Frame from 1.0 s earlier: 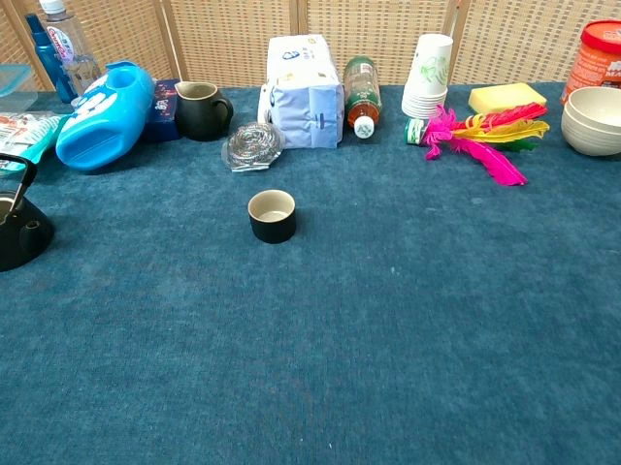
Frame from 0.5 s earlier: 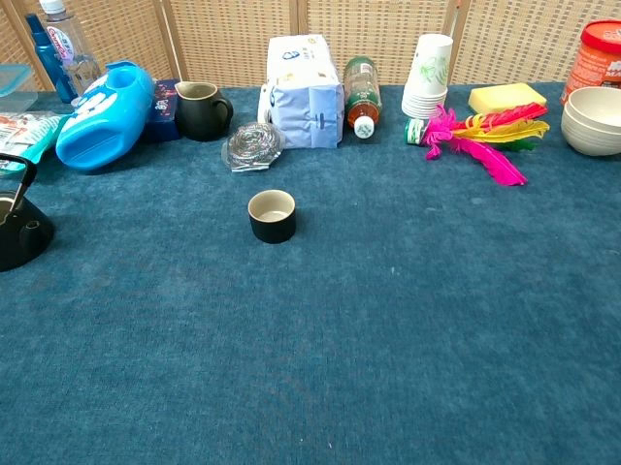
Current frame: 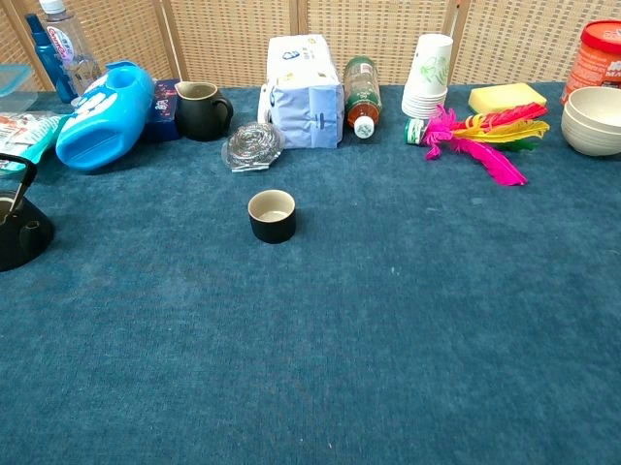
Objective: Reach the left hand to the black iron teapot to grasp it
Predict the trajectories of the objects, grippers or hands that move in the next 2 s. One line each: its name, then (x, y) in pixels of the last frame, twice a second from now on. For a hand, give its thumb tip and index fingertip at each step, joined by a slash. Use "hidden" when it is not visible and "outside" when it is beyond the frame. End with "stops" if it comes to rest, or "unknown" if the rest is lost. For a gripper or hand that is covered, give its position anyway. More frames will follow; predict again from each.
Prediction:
black iron teapot: (9, 225) (9, 225) (9, 225) (9, 225) (25, 196)
left robot hand: outside (22, 109)/(3, 112) (35, 143)/(17, 146) (24, 167)/(14, 161) (21, 151)/(14, 146)

